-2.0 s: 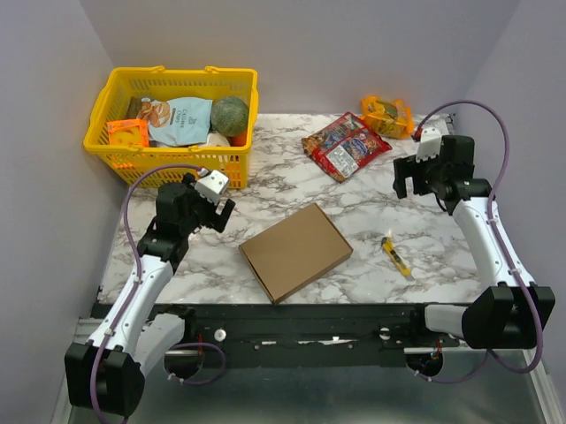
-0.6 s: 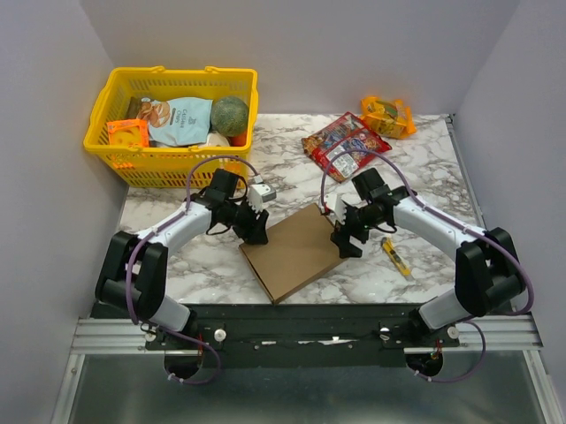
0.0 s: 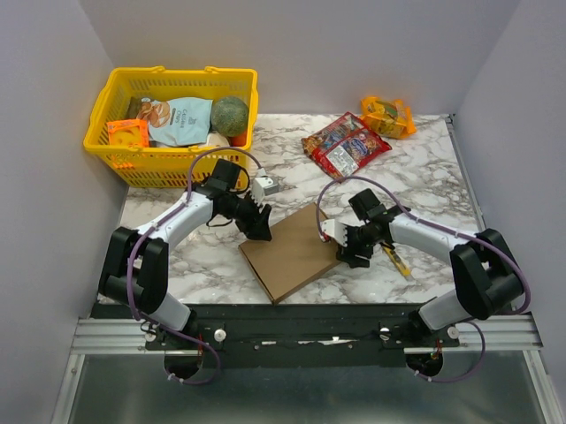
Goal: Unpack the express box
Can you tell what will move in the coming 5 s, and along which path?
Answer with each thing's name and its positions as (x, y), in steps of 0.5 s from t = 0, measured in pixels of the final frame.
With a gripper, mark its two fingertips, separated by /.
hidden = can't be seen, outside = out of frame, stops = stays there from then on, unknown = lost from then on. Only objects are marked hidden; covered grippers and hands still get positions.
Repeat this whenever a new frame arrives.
brown cardboard box: (295, 253) (291, 248) (291, 243) (302, 235) (327, 235) (327, 235) (326, 236) (333, 231) (341, 225) stops
robot's left gripper: (265, 229)/(272, 238) (263, 235)/(269, 241) (262, 233)/(269, 237) (269, 237)/(278, 243) (259, 233)/(269, 237) (266, 226)/(277, 231) (270, 223)/(280, 227) (283, 219)/(294, 223) (296, 216)/(305, 222) (303, 211)/(314, 218) (303, 219)/(313, 226)
robot's right gripper: (351, 265)/(351, 247) (343, 242)/(343, 234) (338, 225)/(339, 219) (278, 191)/(279, 186) (312, 171)/(322, 157) (343, 224)/(355, 218) (353, 221)/(355, 220) (363, 216)/(363, 216) (372, 213)/(372, 213) (364, 214)/(371, 211) (348, 207)/(357, 202)

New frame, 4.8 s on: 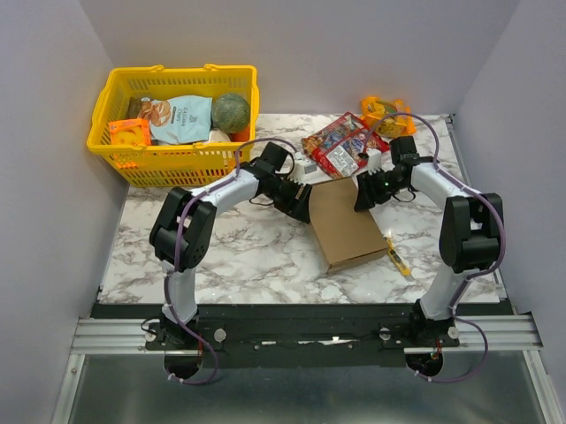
brown cardboard box: (346, 224) (342, 224) (338, 219) (305, 222) (291, 224) (291, 224) (293, 222) (319, 219) (339, 218) (327, 220) (314, 220)
robot's left gripper: (301, 215)/(312, 221) (304, 215)/(316, 221) (306, 205)/(319, 210) (370, 166)/(378, 181) (298, 174)/(310, 187) (258, 209)/(273, 219) (257, 209)/(273, 219) (257, 208)/(272, 217) (253, 193)/(267, 203) (291, 194)/(302, 207) (297, 190)/(306, 204)
robot's right gripper: (353, 209)/(361, 205) (342, 206)/(351, 202) (338, 205)/(350, 202) (331, 210)/(340, 213) (336, 205)/(349, 205) (323, 218)/(333, 217) (327, 219)/(330, 219) (336, 222)/(336, 222) (346, 233)/(347, 232) (324, 226)/(325, 226) (329, 196)/(344, 191)

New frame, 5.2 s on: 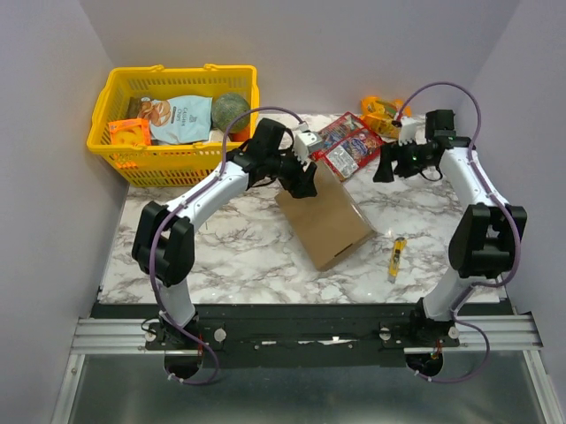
brown cardboard box: (325, 216) (334, 220) (329, 220) (308, 219) stops
yellow utility knife: (396, 259) (396, 259) (396, 259) (396, 259) (396, 259) (394, 258) (374, 230) (343, 193) (318, 171) (315, 165) (314, 161)
robot's left gripper: (308, 181)/(317, 194) (300, 190)/(309, 204) (294, 196)/(303, 210) (284, 191)/(294, 206) (281, 196)/(291, 210) (279, 198)/(290, 212) (297, 164)/(308, 178) (309, 149)/(318, 160) (307, 158)/(314, 166) (311, 164)/(314, 167) (314, 167)/(314, 167)
robot's right gripper: (373, 180)/(391, 174) (393, 252)/(400, 235) (386, 258)/(382, 240) (364, 257)/(358, 241) (401, 266)/(391, 249) (398, 260)/(394, 252) (392, 233)/(390, 228) (334, 182)/(335, 176) (330, 176)/(331, 170) (327, 170)/(328, 164) (323, 169)/(324, 163)

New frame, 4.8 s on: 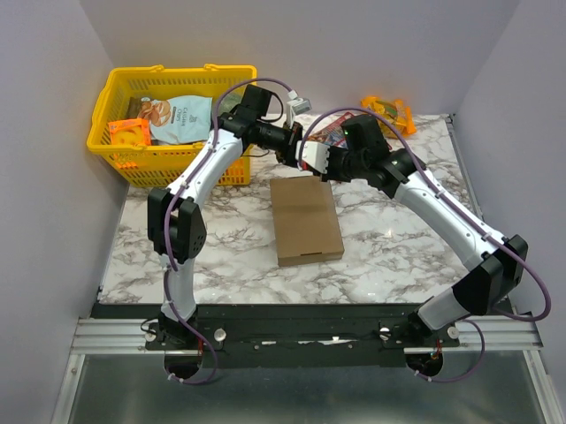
yellow utility knife: (313, 164) (317, 153) (325, 133) (326, 127) (335, 145) (333, 162) (329, 168) (332, 156) (337, 145) (342, 148) (345, 147)
robot's left gripper: (315, 168)/(315, 168) (303, 152)/(303, 152) (312, 131)/(312, 131) (315, 130)/(315, 130) (296, 128)/(303, 141) (312, 159)/(316, 181) (312, 167)/(314, 179) (319, 177)/(319, 177) (328, 164)/(328, 164) (335, 168)/(335, 168) (339, 168)/(339, 168)
robot's right gripper: (323, 169)/(324, 164) (345, 129)/(360, 106) (340, 139)/(342, 128) (329, 137)/(329, 136) (341, 150)/(341, 148) (337, 174)/(338, 172) (334, 176)/(335, 174) (333, 170)/(334, 165) (343, 161)/(347, 137) (335, 169)/(338, 149) (334, 166)/(336, 151)

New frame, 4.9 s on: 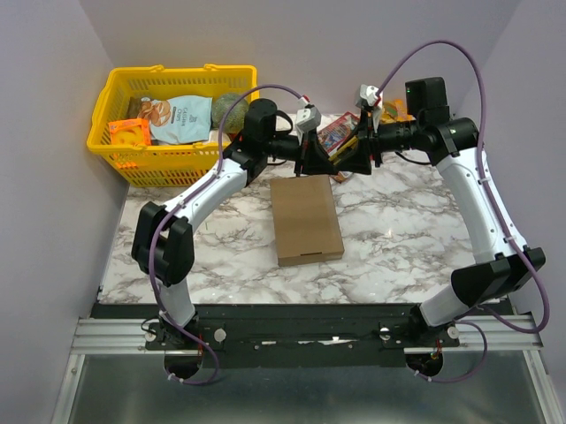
brown cardboard box: (307, 220) (307, 220) (307, 220) (307, 220) (307, 220) (307, 220) (313, 223) (312, 228) (303, 232) stops
yellow utility knife: (345, 148) (347, 147) (347, 147) (344, 147) (357, 161) (370, 165) (356, 167) (345, 168) (341, 164) (327, 158) (318, 156)
robot's left gripper: (338, 168)/(338, 168) (339, 169)/(339, 169) (339, 168)/(339, 168) (338, 166)/(338, 169) (300, 158)/(306, 169) (278, 206)/(278, 207) (281, 228)/(281, 228) (276, 243)/(277, 247) (281, 204)/(286, 212) (293, 202)/(295, 205) (292, 206)/(294, 207)
robot's right gripper: (334, 168)/(336, 152) (335, 157)/(336, 153) (335, 158)/(337, 153) (335, 156)/(336, 152) (344, 168)/(346, 166) (372, 167)/(377, 166) (351, 168)/(354, 166) (329, 184)/(332, 182) (331, 170)/(334, 168) (317, 154)/(320, 151) (312, 156)/(315, 154)

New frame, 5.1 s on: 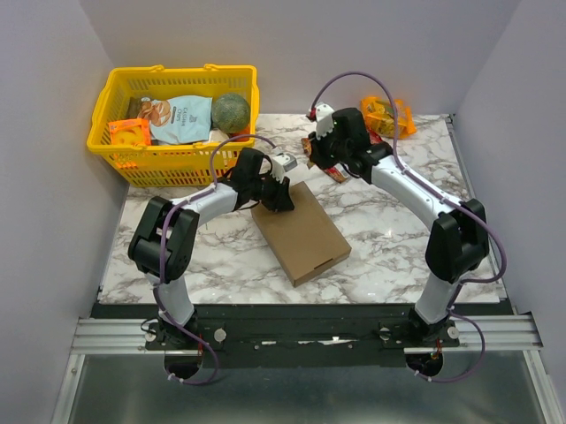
yellow utility knife: (317, 156) (314, 163) (312, 166) stops
robot's right gripper: (310, 158)/(314, 156) (307, 173)/(310, 171) stops

